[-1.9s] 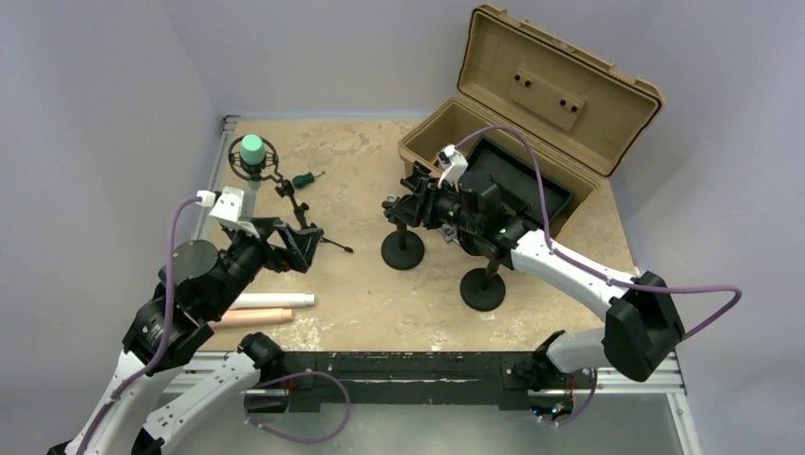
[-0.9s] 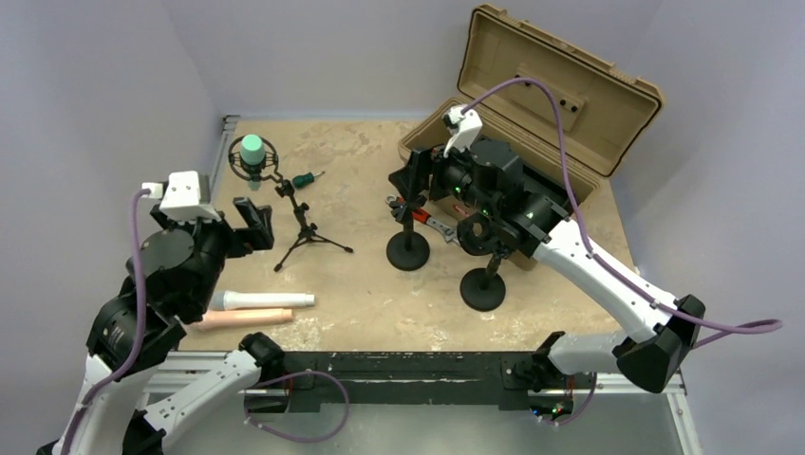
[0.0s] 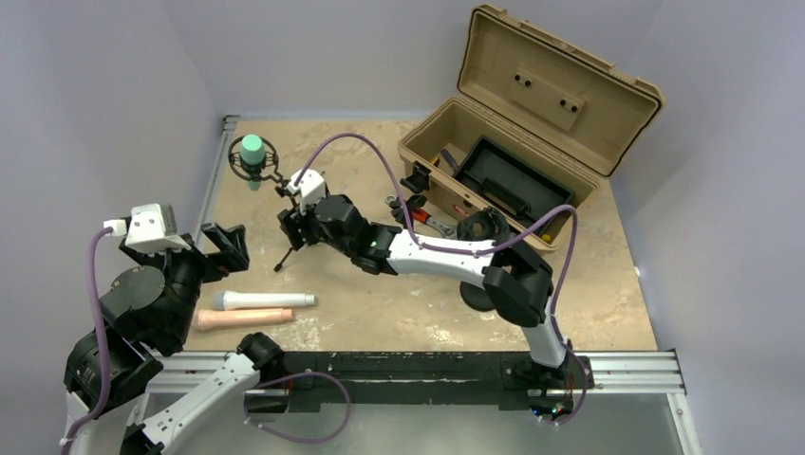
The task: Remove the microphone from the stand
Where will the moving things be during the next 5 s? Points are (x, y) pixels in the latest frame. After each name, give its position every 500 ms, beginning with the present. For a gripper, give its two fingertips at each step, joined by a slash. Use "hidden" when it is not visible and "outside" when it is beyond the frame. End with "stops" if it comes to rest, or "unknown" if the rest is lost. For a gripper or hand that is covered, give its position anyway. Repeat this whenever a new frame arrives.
green microphone: (253, 160) (249, 158) (263, 156) (288, 147) (295, 147) (298, 147) hidden hidden hidden hidden hidden
black tripod stand with shock mount: (287, 200) (284, 200) (295, 197) (320, 191) stops
robot's left gripper: (191, 232)/(241, 224) (189, 239)/(240, 231) (190, 242)/(240, 235) (214, 234)/(263, 231) (246, 214)/(294, 217) (269, 155)/(319, 161) (282, 126)/(325, 136) (289, 129)/(321, 137) (288, 131)/(316, 137) (291, 132)/(311, 136) (282, 115)/(304, 119)
robot's right gripper: (283, 225)/(304, 207) (279, 209)/(292, 199) (293, 197)/(296, 195) (323, 189)/(326, 187) (316, 197)/(337, 175) (346, 185)/(368, 158) (394, 207)/(416, 180) (400, 210)/(422, 185) (400, 214)/(422, 189) stops

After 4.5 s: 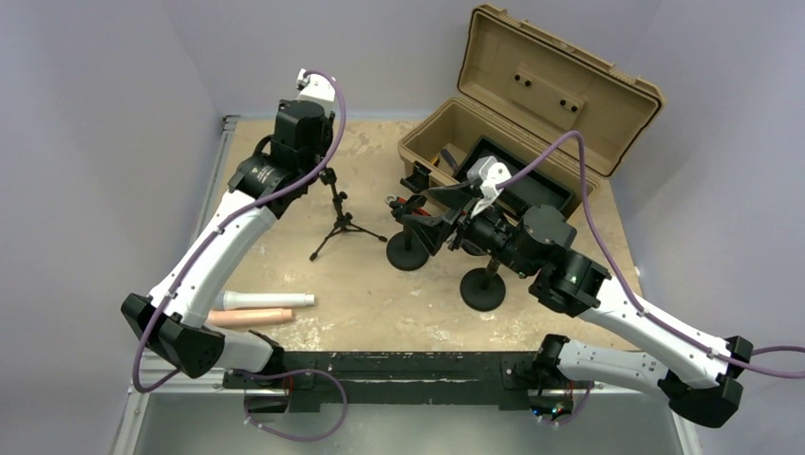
green microphone: hidden hidden (234, 134) (227, 166) (237, 221) (266, 258) (276, 277) (278, 285) stops
robot's left gripper: (291, 131)/(311, 136) (280, 114)/(302, 117) (231, 101)/(257, 103) (173, 167)/(200, 161) (209, 211)/(228, 200) (240, 255)/(249, 239) (243, 278)/(248, 262) (241, 288)/(245, 272) (243, 293)/(248, 268) (233, 279)/(245, 246) (268, 204)/(287, 182)
robot's right gripper: (404, 215)/(426, 190) (404, 216)/(426, 192) (401, 218)/(423, 194) (400, 219)/(422, 195) (401, 221)/(422, 197) (402, 222)/(423, 198) (398, 226)/(419, 202) (391, 228)/(412, 205) (391, 228)/(412, 206) (384, 229)/(404, 207) (374, 227)/(394, 205)

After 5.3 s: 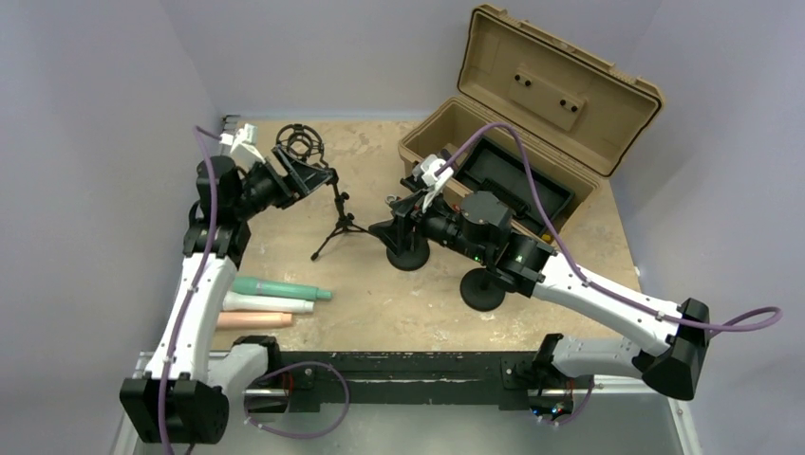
robot's left gripper: (313, 182)/(329, 173) (315, 179)/(333, 168) (282, 154)/(311, 149) (277, 168)/(307, 163) (274, 169)/(304, 163) (266, 168)/(296, 161) (264, 171)/(293, 162) (272, 175)/(299, 167) (296, 190)/(319, 183) (307, 183)/(321, 181) (314, 187)/(323, 187)
robot's right gripper: (370, 227)/(390, 206) (359, 219)/(381, 197) (328, 201)/(350, 171) (330, 204)/(343, 176) (328, 186)/(333, 179) (314, 196)/(319, 192) (312, 198)/(328, 193) (319, 220)/(343, 206) (338, 217)/(362, 199) (338, 227)/(358, 207) (330, 217)/(344, 195)

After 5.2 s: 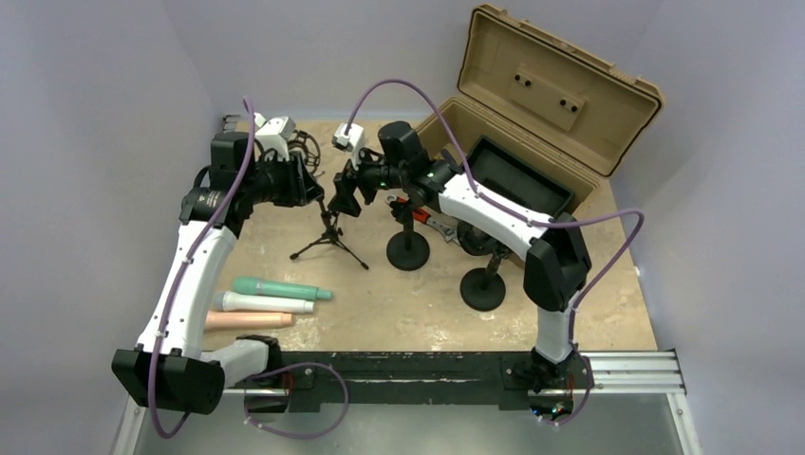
robot's left gripper: (313, 190)/(323, 190) (308, 195)/(327, 197) (301, 194)/(322, 195) (285, 192)/(308, 190) (283, 181)/(303, 172) (285, 179)/(301, 165) (295, 172)/(307, 159) (292, 176)/(307, 163) stops
robot's right gripper: (330, 206)/(341, 183) (335, 217)/(339, 196) (333, 218)/(334, 200) (334, 216)/(334, 205) (333, 217)/(332, 211) (334, 219)/(334, 213) (333, 216)/(334, 209) (330, 219)/(332, 212) (333, 219)/(336, 213) (343, 214)/(346, 208) (329, 222)/(338, 200)

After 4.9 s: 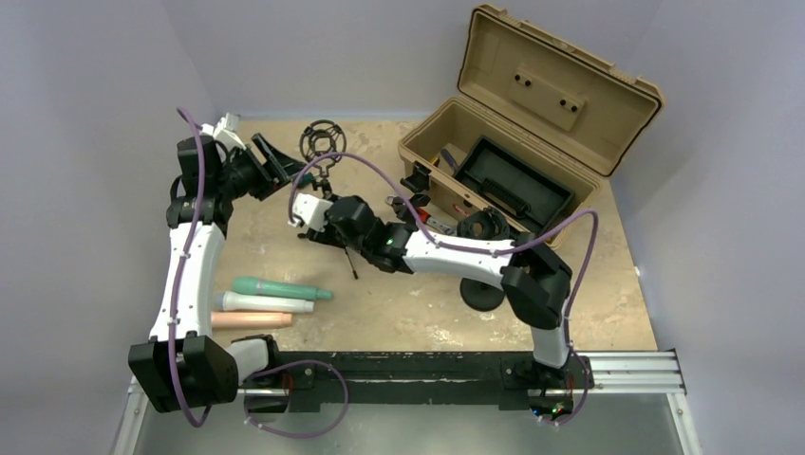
robot's right gripper: (330, 224)/(338, 204) (338, 194)/(346, 174) (340, 213)/(345, 197) (339, 212)/(344, 197) (338, 217)/(340, 210) (337, 217)/(339, 211) (348, 211)/(350, 205) (343, 224)/(352, 200) (346, 200)/(359, 181) (340, 212)/(351, 198) (340, 212)/(351, 200)

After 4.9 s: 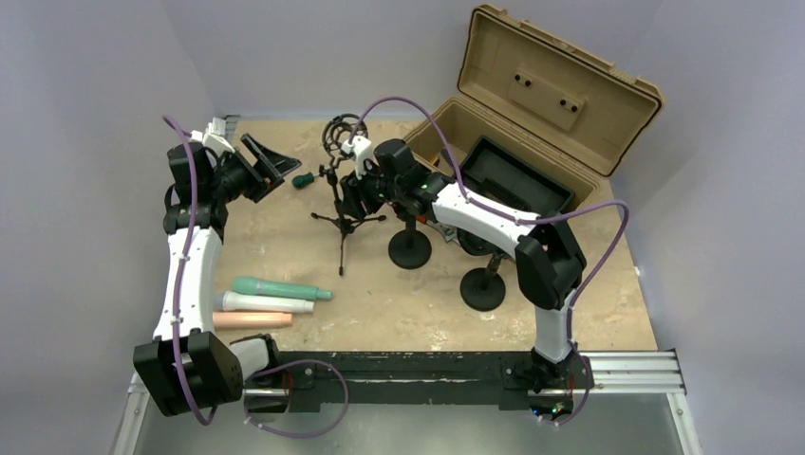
black tripod stand with shock mount: (342, 189) (342, 189) (342, 190) (342, 190) (346, 192) (349, 194) (352, 201) stops
robot's left gripper: (283, 178)/(298, 162) (283, 177)/(298, 161) (284, 177)/(298, 161) (284, 177)/(298, 161) (283, 177)/(298, 161) (281, 176)/(295, 160) (288, 176)/(301, 160) (318, 183)/(332, 171) (318, 181)/(338, 176) (278, 182)/(308, 197) (198, 208)/(241, 227)
robot's right gripper: (341, 211)/(352, 200) (338, 217)/(349, 206) (342, 212)/(347, 206) (344, 212)/(346, 209) (348, 214)/(350, 210) (351, 214)/(354, 209) (337, 213)/(348, 198) (353, 195)/(367, 182) (380, 192)/(405, 175) (522, 158)/(560, 153) (556, 159)/(596, 161)

